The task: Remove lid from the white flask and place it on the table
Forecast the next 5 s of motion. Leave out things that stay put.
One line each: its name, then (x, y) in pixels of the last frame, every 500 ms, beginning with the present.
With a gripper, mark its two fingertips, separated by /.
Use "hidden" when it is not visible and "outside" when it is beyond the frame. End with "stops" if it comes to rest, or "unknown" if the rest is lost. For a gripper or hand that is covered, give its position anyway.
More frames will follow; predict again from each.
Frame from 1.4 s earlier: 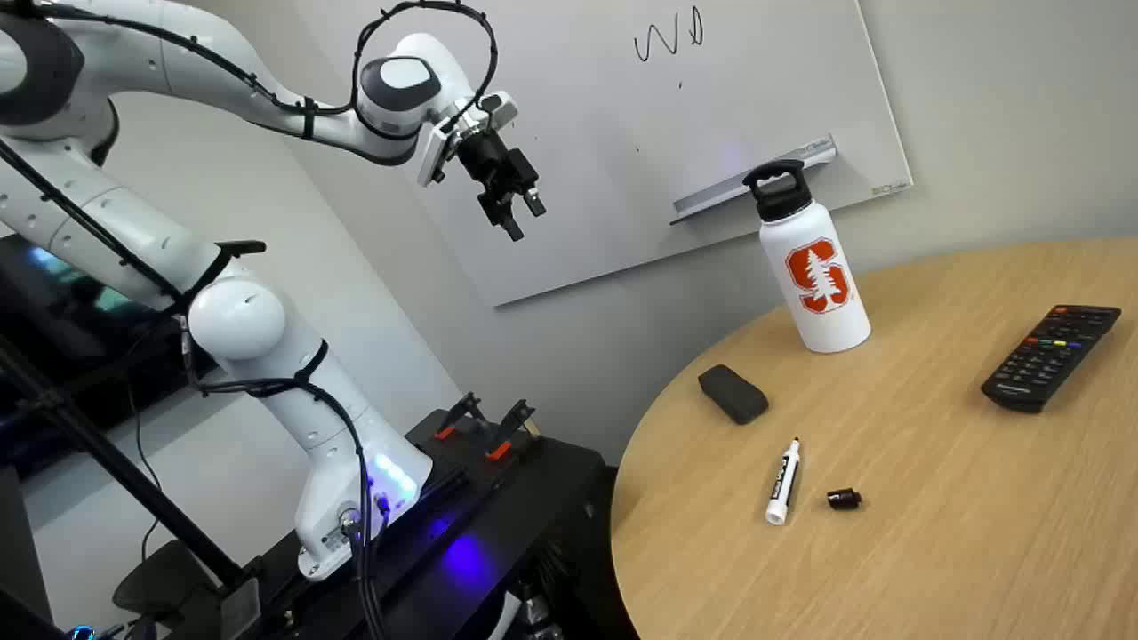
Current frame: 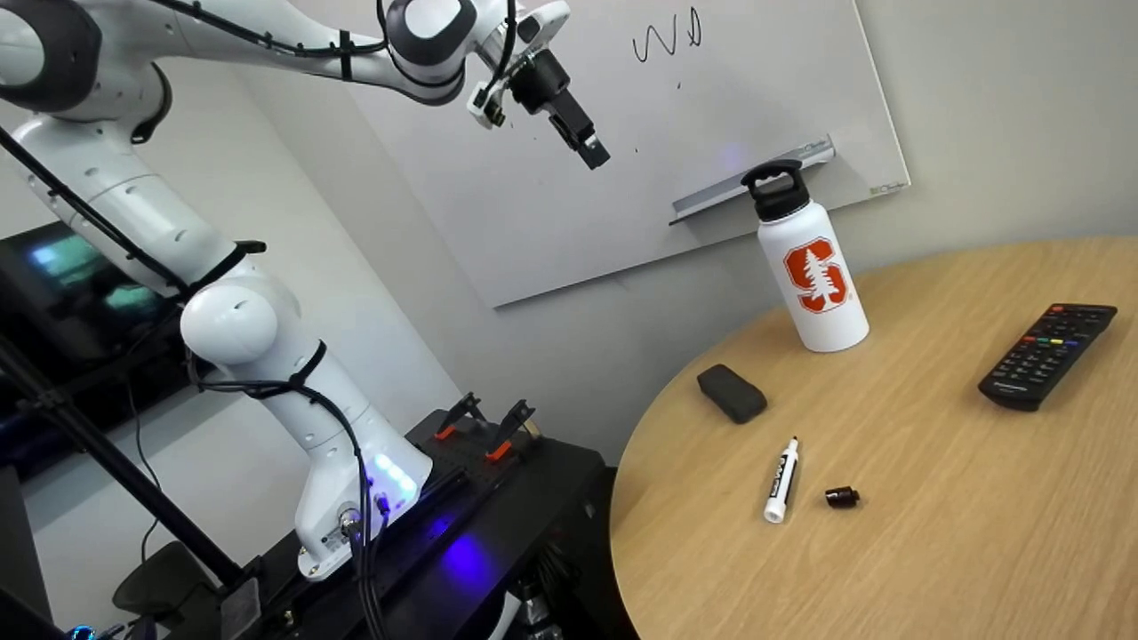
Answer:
gripper: (605, 162)/(596, 167) (615, 156)/(609, 157) (652, 155)/(658, 139) (708, 133)/(728, 101) (725, 133)/(749, 98) (721, 166)/(749, 136) (738, 171)/(766, 144) (753, 173)/(780, 147) (754, 178)/(781, 154) (766, 186)/(781, 173) (772, 184)/(778, 179)

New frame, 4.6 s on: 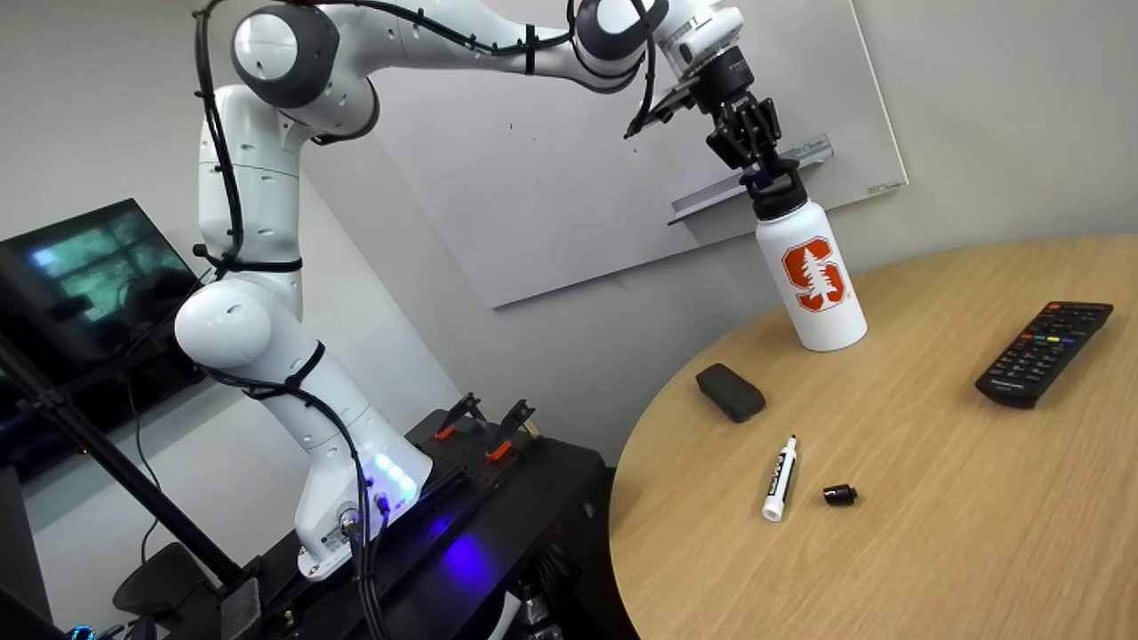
black flask lid with handle: (777, 190) (775, 187) (773, 174) (764, 157) (741, 166) (714, 209) (720, 234) (751, 282) (800, 346) (830, 380) (854, 404)
gripper: (768, 186)/(780, 176) (772, 184)/(778, 179) (770, 175)/(776, 170) (765, 151)/(770, 146) (741, 162)/(747, 156) (707, 201)/(711, 194) (713, 210)/(717, 202) (739, 289)/(745, 279) (795, 345)/(800, 335) (840, 380)/(845, 369) (842, 384)/(856, 354)

